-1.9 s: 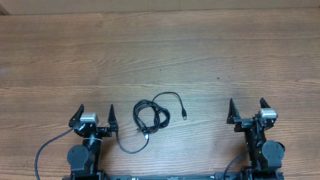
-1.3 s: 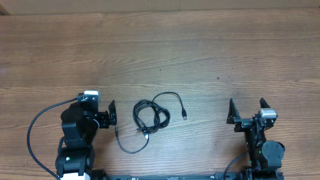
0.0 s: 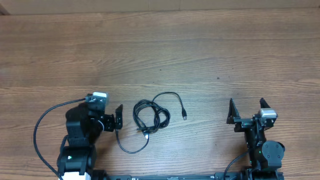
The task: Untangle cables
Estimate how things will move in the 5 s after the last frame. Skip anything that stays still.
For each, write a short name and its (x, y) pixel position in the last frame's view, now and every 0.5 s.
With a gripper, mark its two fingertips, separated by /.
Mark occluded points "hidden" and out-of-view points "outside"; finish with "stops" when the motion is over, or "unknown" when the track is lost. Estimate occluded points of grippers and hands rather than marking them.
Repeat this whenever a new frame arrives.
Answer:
black cable bundle: (152, 117) (152, 117) (152, 117) (152, 117) (152, 117) (152, 117) (154, 120) (151, 116) (149, 88) (151, 88) (163, 91)
robot's left gripper: (96, 102)/(121, 106) (102, 97)/(127, 104) (125, 100)/(146, 110) (126, 108)/(147, 116) (127, 109)/(147, 116) (129, 110)/(148, 117) (138, 113)/(138, 113) (134, 115)/(134, 115) (137, 76)/(137, 76) (140, 80)/(141, 81) (160, 85)/(160, 85)

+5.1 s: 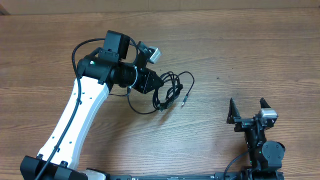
black cable bundle: (166, 91) (163, 76) (164, 69) (165, 63) (166, 58) (174, 60) (176, 60) (183, 67) (188, 75) (178, 75) (167, 80)
robot's left gripper: (163, 83)/(163, 83) (159, 65)/(159, 65) (161, 57)/(161, 57) (162, 46)/(162, 46) (163, 39)/(163, 38) (174, 42)/(175, 42) (176, 42)/(176, 42) (188, 51)/(188, 51) (196, 57)/(196, 57) (168, 39)/(168, 39) (161, 47)/(161, 47)
robot's right gripper: (232, 100)/(259, 99) (227, 103)/(249, 102) (220, 98)/(236, 98) (204, 80)/(207, 81) (194, 77)/(194, 86) (181, 78)/(182, 91) (183, 76)/(185, 91) (187, 68)/(187, 82) (186, 77)/(186, 77) (183, 87)/(183, 87) (177, 89)/(177, 90)

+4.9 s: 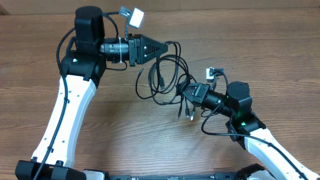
black cable bundle: (169, 79) (162, 83) (158, 85) (158, 85) (163, 84) (175, 81) (178, 79) (179, 76) (179, 75) (180, 75) (181, 77)
robot's left gripper: (165, 47)/(165, 48) (142, 47)/(142, 47) (129, 55)/(129, 55) (103, 73)/(105, 72) (97, 83)/(97, 83) (97, 84)/(99, 84) (126, 78)/(129, 79) (138, 73)/(145, 84) (146, 73)/(151, 83) (146, 70)/(150, 71) (142, 67)/(155, 65)
robot's right gripper: (177, 88)/(177, 88) (174, 94)/(174, 94) (174, 95)/(174, 95) (177, 91)/(177, 91) (188, 80)/(188, 80) (191, 78)/(191, 78) (191, 78)/(191, 78) (190, 79)/(190, 79) (191, 75)/(191, 75) (191, 75)/(191, 75) (190, 77)/(190, 77)

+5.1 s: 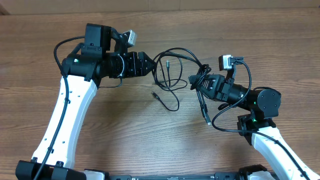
black cable bundle: (182, 77) (186, 79) (188, 80) (186, 83) (184, 86) (184, 87) (184, 88) (182, 89) (179, 89) (179, 89) (182, 89)
robot's left gripper: (142, 67)/(155, 65) (146, 70)/(160, 66) (153, 71)/(165, 69) (155, 71)/(167, 68) (159, 71)/(168, 68) (167, 75)/(167, 75) (169, 75)/(169, 75) (163, 70)/(164, 70) (157, 65)/(157, 65) (152, 62)/(152, 62) (136, 56)/(136, 55)
robot's right gripper: (190, 78)/(190, 78) (191, 79)/(191, 79) (191, 79)/(191, 79) (191, 80)/(191, 80) (191, 80)/(191, 80) (191, 80)/(191, 80) (192, 79)/(192, 79) (199, 82)/(199, 82) (201, 86)/(201, 86) (201, 87)/(201, 87) (201, 88)/(201, 88)

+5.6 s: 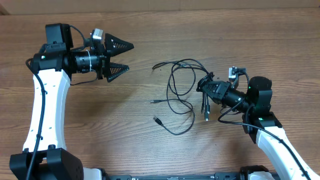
black cable bundle: (186, 89) (183, 89) (179, 93) (176, 100) (177, 103) (176, 104) (173, 104) (168, 104) (164, 104) (161, 105) (161, 105)
robot's left gripper: (128, 66)/(132, 46) (139, 66)/(148, 61) (156, 67)/(167, 81) (156, 66)/(165, 88) (169, 78)/(171, 104) (170, 82)/(171, 99) (170, 91)/(170, 91) (164, 90)/(164, 90) (162, 93)/(162, 93) (159, 95)/(159, 95) (161, 90)/(161, 90)
robot's right gripper: (200, 85)/(200, 85) (196, 84)/(196, 84) (188, 93)/(188, 93) (184, 100)/(184, 100) (184, 100)/(184, 100) (182, 104)/(182, 104) (182, 103)/(183, 102) (181, 101)/(184, 101) (181, 95)/(187, 96) (182, 92)/(189, 95) (182, 93)/(186, 95)

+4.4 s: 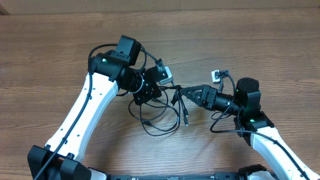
black cable bundle: (162, 105) (160, 105) (165, 105) (169, 107) (170, 106) (171, 104) (170, 104) (171, 104) (175, 107) (173, 104) (171, 105)
robot's left gripper: (160, 95)/(160, 95) (160, 91)/(160, 91) (167, 93)/(167, 93) (173, 94)/(173, 95) (173, 91)/(173, 91) (171, 84)/(171, 84) (166, 81)/(166, 81) (165, 83)/(165, 83) (165, 90)/(165, 90) (166, 97)/(166, 97) (165, 96)/(165, 96)
robot's right gripper: (182, 92)/(189, 95) (182, 93)/(187, 95) (176, 97)/(180, 97) (178, 95)/(179, 96) (177, 93)/(177, 93) (176, 94)/(176, 94) (177, 100)/(177, 100) (179, 102)/(179, 102) (180, 95)/(180, 94) (186, 73)/(186, 73) (192, 71)/(194, 70)

